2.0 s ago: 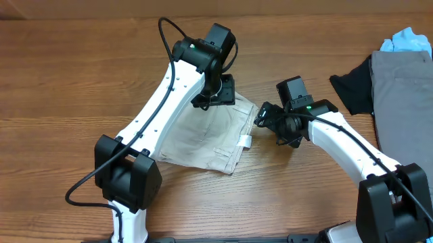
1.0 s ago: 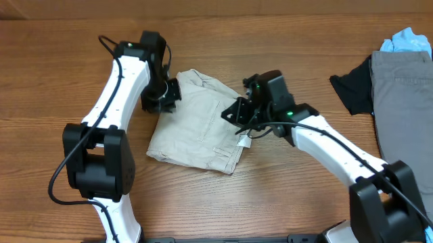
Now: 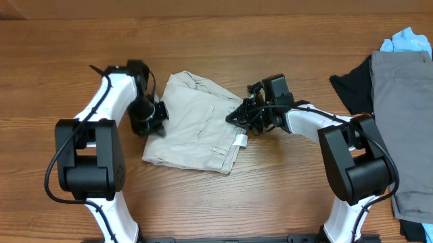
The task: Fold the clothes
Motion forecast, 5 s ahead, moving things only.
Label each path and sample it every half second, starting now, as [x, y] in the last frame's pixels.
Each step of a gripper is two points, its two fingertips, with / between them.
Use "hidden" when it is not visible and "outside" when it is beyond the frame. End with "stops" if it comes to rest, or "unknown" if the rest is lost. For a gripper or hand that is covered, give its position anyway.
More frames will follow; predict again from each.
folded beige shorts: [197, 125] [196, 125] [196, 126] [195, 126] [198, 126] [203, 123] [207, 121] [209, 121] [209, 121] [210, 122] [195, 107]
robot's left gripper: [164, 133]/[164, 133] [177, 93]/[179, 92] [186, 102]/[186, 102] [173, 99]/[176, 98] [138, 93]/[141, 91] [131, 118]/[155, 106] [152, 133]/[170, 124] [172, 131]/[187, 124] [171, 135]/[186, 128] [161, 140]/[179, 132] [177, 141]/[186, 137]
robot's right gripper: [228, 120]/[228, 120] [216, 129]/[216, 129] [203, 149]/[204, 149] [211, 165]/[211, 165] [219, 158]/[219, 158] [221, 136]/[234, 146] [224, 122]/[240, 132] [224, 126]/[245, 133] [226, 126]/[248, 133] stops

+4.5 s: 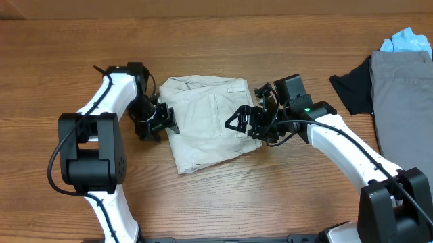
folded beige shorts: [210, 122] [195, 107] [181, 92] [152, 78] [82, 72] [83, 65] [82, 59] [83, 54] [84, 53] [84, 50] [83, 49]
robot's left gripper: [161, 140]/[179, 132] [177, 141]/[186, 137] [182, 125]/[183, 124] [129, 102]/[130, 100] [80, 103]/[80, 102] [93, 86]/[93, 84] [91, 85]/[91, 84] [94, 78]/[94, 77] [94, 76]/[95, 75] [94, 75]/[95, 74] [94, 75]/[98, 63]

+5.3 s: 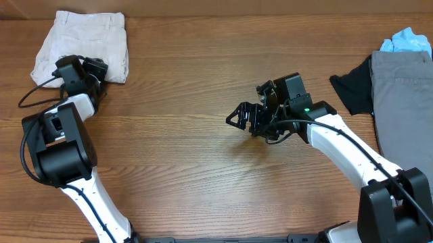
robot's left gripper: [98, 75]/[102, 61] [86, 98]/[96, 70] [76, 103]/[94, 73] [89, 129]/[119, 109] [115, 151]/[148, 145] [118, 153]/[151, 147] stops
robot's right gripper: [227, 121]/[250, 129] [227, 122]/[250, 129] [231, 129]/[253, 141] [254, 147]/[278, 153] [307, 185]/[330, 191] [320, 175]/[345, 186] [321, 175]/[345, 186] [332, 170]/[355, 186] [338, 155]/[364, 166] [309, 139]/[339, 139] [302, 140]/[335, 135]

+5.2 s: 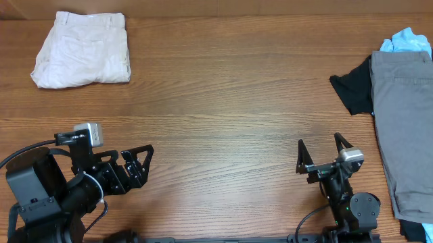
robot's left gripper: [119, 153]/[151, 147] [119, 153]/[151, 147] [119, 153]/[151, 147] [119, 153]/[151, 147] [119, 153]/[151, 147] [111, 156]/[147, 150] [129, 147]/[167, 161] [135, 136]/[169, 146] [133, 138]/[167, 147] [121, 141]/[158, 145] [119, 141]/[156, 144]
robot's right gripper: [301, 141]/[336, 134] [301, 141]/[335, 135] [307, 139]/[342, 136] stops

